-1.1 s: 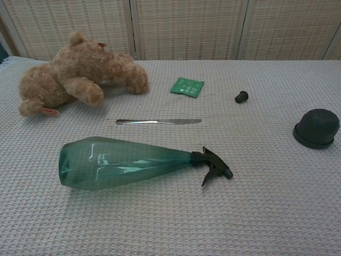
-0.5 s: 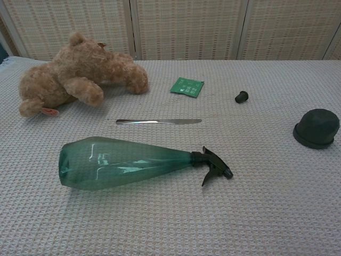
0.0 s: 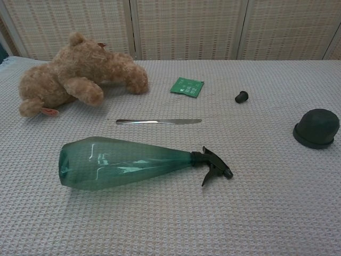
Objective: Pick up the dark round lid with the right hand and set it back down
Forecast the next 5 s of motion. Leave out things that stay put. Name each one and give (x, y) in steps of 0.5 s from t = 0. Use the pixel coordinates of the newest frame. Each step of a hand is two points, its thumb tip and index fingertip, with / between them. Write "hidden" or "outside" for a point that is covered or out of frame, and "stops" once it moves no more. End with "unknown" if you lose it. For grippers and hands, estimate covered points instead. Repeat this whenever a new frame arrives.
dark round dome lid: (317, 127) (317, 127) (317, 127) (317, 127) (318, 126) (332, 103) (330, 59) hidden (340, 65) (339, 93) (328, 123)
dark round base tray: (314, 135) (314, 135) (314, 135) (314, 135) (314, 134) (328, 111) (324, 65) hidden (340, 69) (337, 97) (325, 131)
right robot hand: outside (340, 125)/(331, 84) (333, 147)/(306, 105) (326, 143)/(293, 108) (322, 141)/(297, 121) (336, 118)/(312, 94) (336, 78)/(312, 40) outside outside (340, 108)/(322, 77) (334, 138)/(307, 116)

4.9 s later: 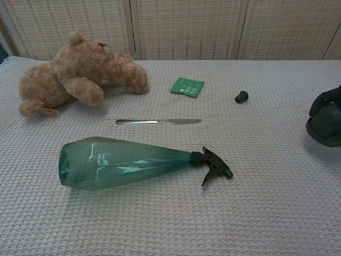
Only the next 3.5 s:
dark round dome lid: (331, 122) (320, 127) (318, 132) (321, 131) (320, 130) (324, 129) (340, 133) hidden
dark round base tray: (327, 130) (317, 136) (315, 140) stops
right robot hand: (336, 137)/(310, 115) (326, 142)/(300, 122) (325, 145)/(298, 122) (332, 144)/(301, 104) (335, 138)/(307, 102) (333, 135)/(312, 108) outside outside

